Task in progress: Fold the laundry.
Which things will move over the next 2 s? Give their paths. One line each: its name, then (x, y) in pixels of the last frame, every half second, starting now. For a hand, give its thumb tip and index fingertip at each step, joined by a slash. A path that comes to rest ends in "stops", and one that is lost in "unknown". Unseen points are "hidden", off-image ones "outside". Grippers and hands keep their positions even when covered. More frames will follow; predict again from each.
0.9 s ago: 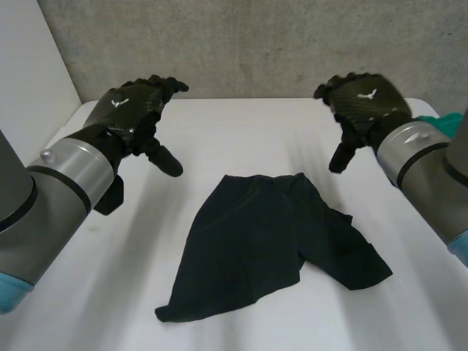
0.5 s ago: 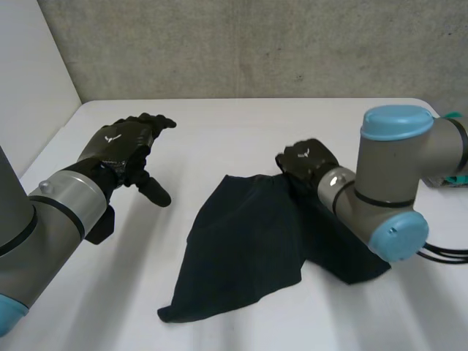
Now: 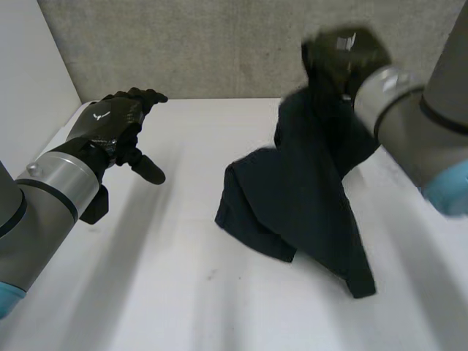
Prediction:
dark shorts: (302, 186) (298, 209) (298, 209) (275, 192) (152, 114)
left gloved robot hand: (160, 180)/(165, 99) (183, 193)/(192, 123) (227, 208)/(244, 160) (218, 164)/(227, 139) (173, 51)/(186, 28)
right gloved robot hand: (322, 102)/(309, 69) (333, 206)/(294, 137) (330, 203)/(311, 156) (325, 197)/(310, 160) (338, 189)/(321, 116)

